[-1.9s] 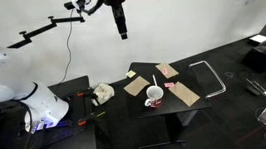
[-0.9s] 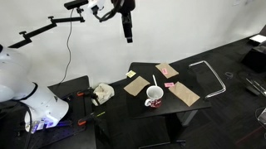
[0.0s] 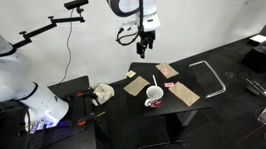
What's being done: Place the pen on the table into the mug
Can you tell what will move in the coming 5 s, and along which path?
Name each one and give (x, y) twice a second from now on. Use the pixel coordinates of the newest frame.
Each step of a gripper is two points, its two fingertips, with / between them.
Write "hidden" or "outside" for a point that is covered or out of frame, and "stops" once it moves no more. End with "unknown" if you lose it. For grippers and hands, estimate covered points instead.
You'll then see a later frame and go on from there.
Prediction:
white pen with blue cap: (155, 82) (155, 82) (155, 82) (155, 82) (155, 82) (155, 82) (155, 82) (155, 82) (155, 82) (155, 81) (154, 76)
gripper: (143, 58)/(151, 49) (143, 67)/(152, 60) (144, 70)/(153, 63) (145, 73)/(154, 67) (147, 74)/(158, 70) (150, 78)/(162, 74) (150, 81)/(162, 78) (149, 83)/(161, 81) (150, 85)/(159, 83) (153, 84)/(156, 84) (153, 80)/(155, 80)

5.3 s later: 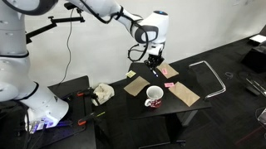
white pen with blue cap: (154, 72) (152, 66) (150, 60) (151, 59) (156, 58) (155, 58) (154, 62) (156, 69) (156, 76) (156, 84) (156, 90)
gripper: (152, 72)/(154, 71) (148, 63)/(150, 62) (147, 59)/(149, 59) (148, 58)/(150, 58) (154, 59)/(156, 59) (154, 58)/(157, 58) (153, 62)/(156, 61) (157, 68)/(160, 68) (156, 76)/(158, 76) (156, 83)/(158, 83) (156, 90)/(158, 89)

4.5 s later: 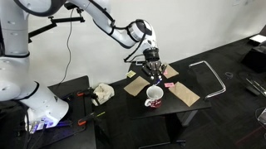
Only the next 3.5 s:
white pen with blue cap: (156, 85) (156, 91) (155, 92) (155, 93) (153, 92) stops
gripper: (156, 84)/(158, 84) (156, 90)/(158, 90) (155, 92)/(158, 92) (155, 95)/(157, 95) (152, 96)/(161, 95) (151, 88)/(167, 86) (151, 74)/(169, 71) (148, 64)/(168, 61)

